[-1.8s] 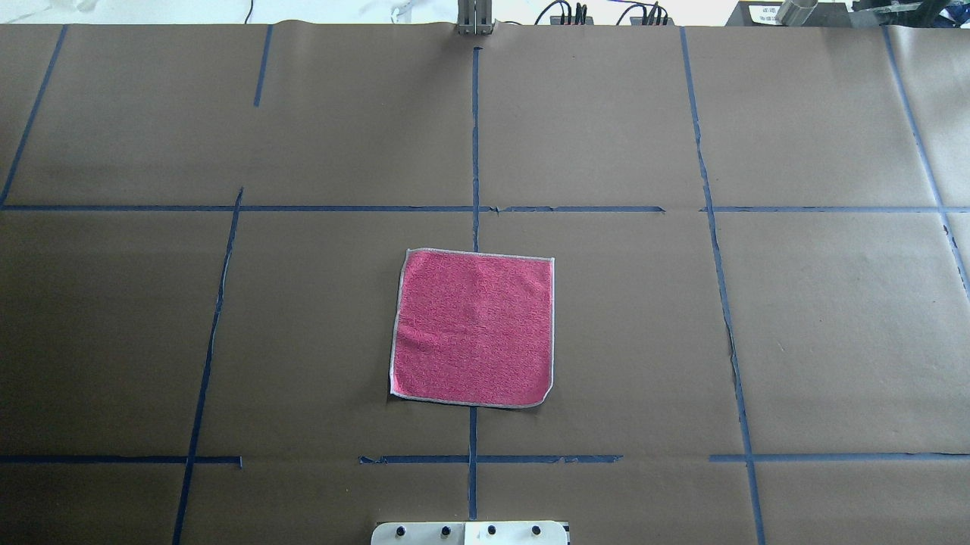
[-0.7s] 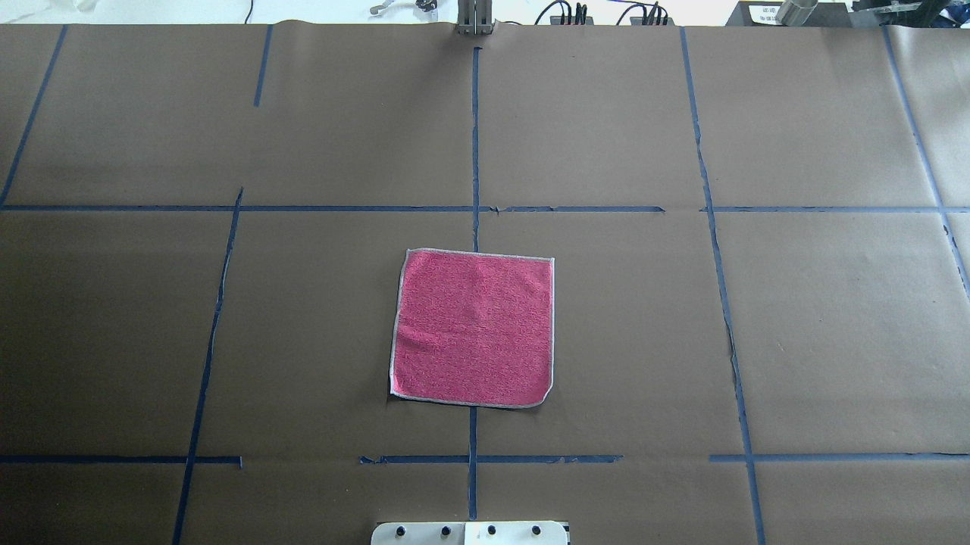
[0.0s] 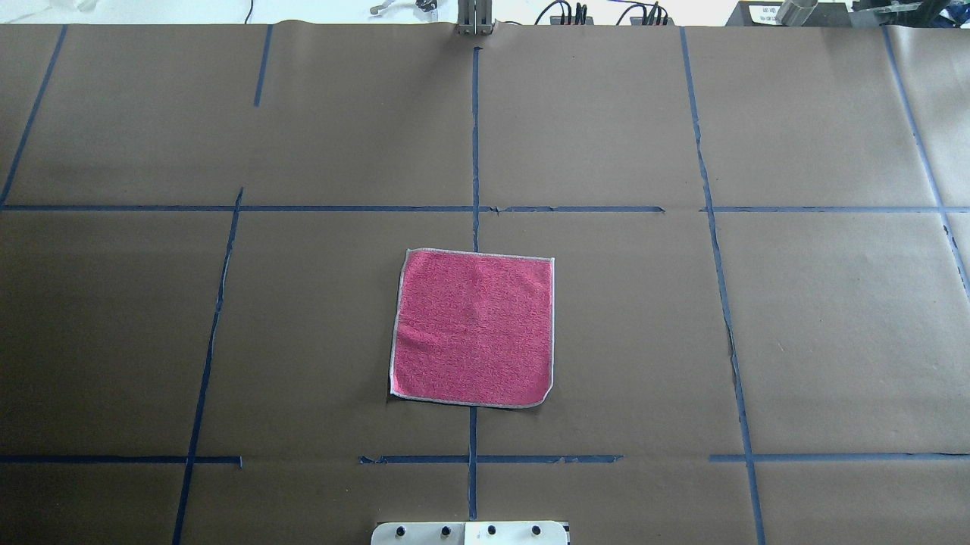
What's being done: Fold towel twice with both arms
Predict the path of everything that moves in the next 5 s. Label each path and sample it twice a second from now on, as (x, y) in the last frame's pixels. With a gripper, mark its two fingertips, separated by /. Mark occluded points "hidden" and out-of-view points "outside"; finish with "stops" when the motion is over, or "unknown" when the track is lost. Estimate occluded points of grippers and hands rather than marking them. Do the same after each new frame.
robot's left gripper: outside outside outside (40, 278)/(95, 257) (212, 313)/(267, 288) (307, 345)/(365, 323) (314, 349)/(373, 328) (317, 352)/(376, 332) (321, 359)/(379, 338) (346, 386)/(404, 364) (360, 404)/(407, 384)
robot's right gripper: outside outside (835, 290)/(890, 293) (671, 322)/(729, 339) (542, 378)/(600, 403) (521, 393)/(570, 419) (524, 390)/(569, 414) (534, 395)/(558, 408) (541, 400)/(545, 402) stops

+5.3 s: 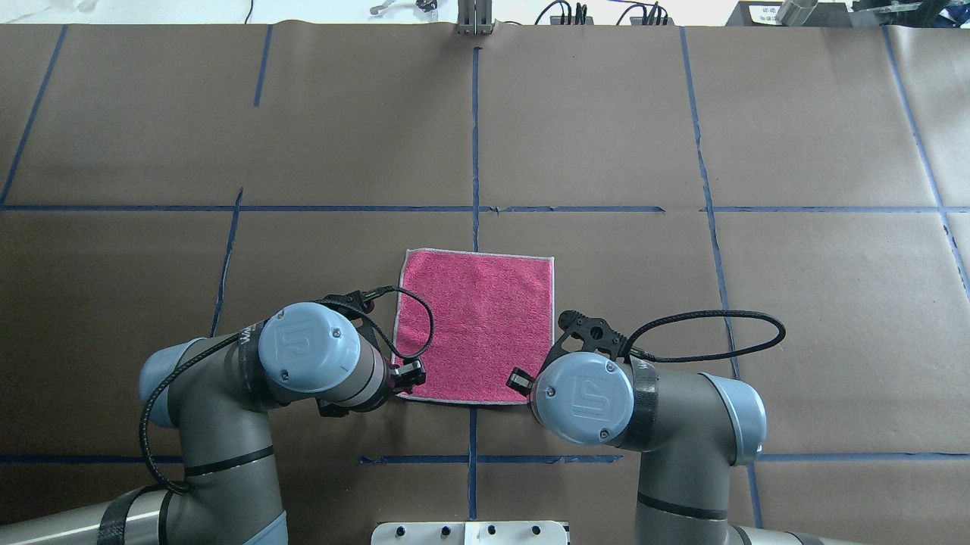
pink and grey towel: (474, 327) (474, 327) (474, 327) (474, 327) (478, 325) (482, 324) (481, 316) (480, 307) stops
robot's left gripper: (368, 405)/(406, 389) (375, 403)/(406, 391) (387, 397)/(395, 393) (399, 393)/(400, 393) (418, 400)/(419, 400) (418, 369)/(419, 369) (413, 328)/(414, 328) (402, 293)/(403, 293) (405, 284)/(405, 284) (404, 280)/(405, 280) (401, 277)/(404, 276)
robot's right gripper: (546, 399)/(546, 399) (546, 399)/(546, 399) (546, 399)/(546, 399) (547, 399)/(547, 399) (554, 403)/(554, 403) (563, 349)/(563, 350) (546, 302)/(546, 303) (542, 278)/(543, 278) (542, 265)/(542, 265) stops

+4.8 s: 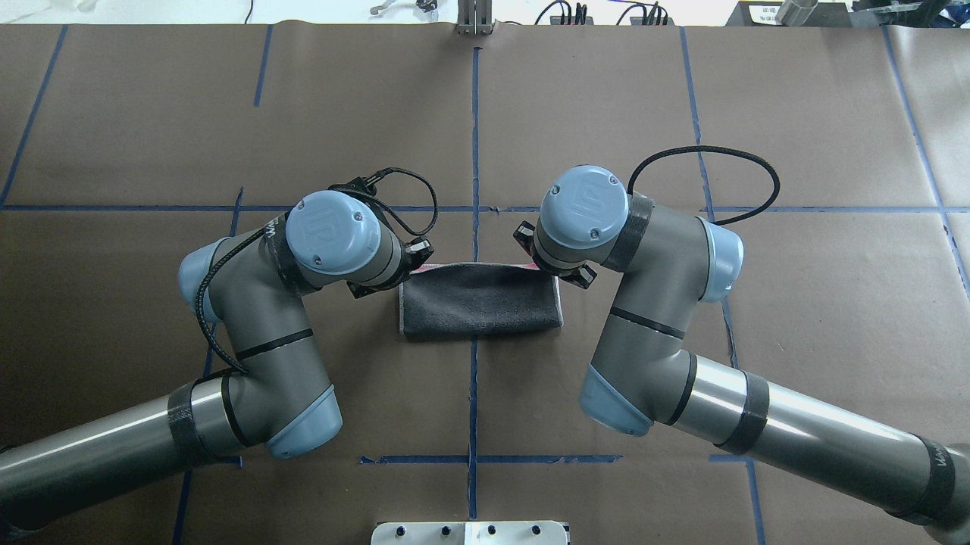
pink and grey towel: (480, 301) (480, 300) (480, 299) (480, 298) (480, 298) (480, 298) (480, 298) (480, 298) (480, 298) (482, 298) (500, 297)
robot's left gripper: (402, 277)/(403, 277) (394, 279)/(415, 267) (394, 266)/(431, 242) (390, 256)/(428, 230) (383, 259)/(420, 234) (385, 291)/(421, 265) (388, 333)/(424, 305) (390, 344)/(423, 318) (401, 337)/(413, 328) (408, 325)/(408, 325) (442, 296)/(442, 295)
robot's right gripper: (547, 265)/(547, 265) (543, 261)/(552, 267) (530, 264)/(560, 286) (532, 316)/(564, 337) (537, 307)/(567, 331) (548, 273)/(582, 302) (554, 246)/(598, 286) (555, 245)/(600, 286) (555, 246)/(600, 287) (569, 237)/(614, 279) (630, 227)/(679, 266)

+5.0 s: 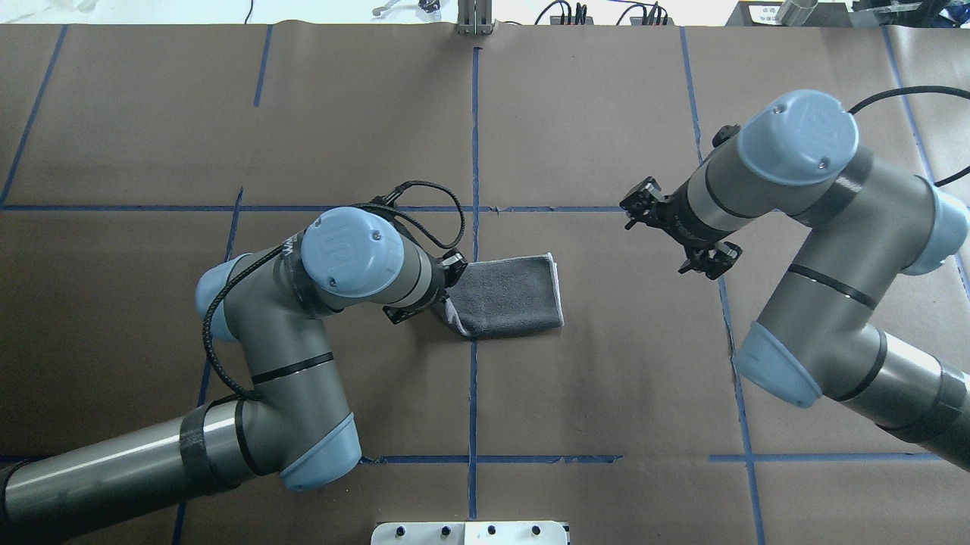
pink and grey towel: (500, 297) (511, 295) (522, 294) stops
robot's left gripper: (442, 296)/(442, 295) (505, 282)/(505, 282) (552, 291)/(552, 290) (555, 306)/(572, 295) (528, 307)/(582, 279) (410, 285)/(472, 268) (241, 259)/(308, 266) (53, 221)/(115, 244) outside outside outside
robot's right gripper: (630, 227)/(679, 266) (668, 226)/(720, 263) (676, 227)/(727, 264) (682, 228)/(733, 266) (700, 220)/(752, 258) (768, 195)/(827, 227) (864, 193)/(929, 212) (946, 212)/outside outside outside outside

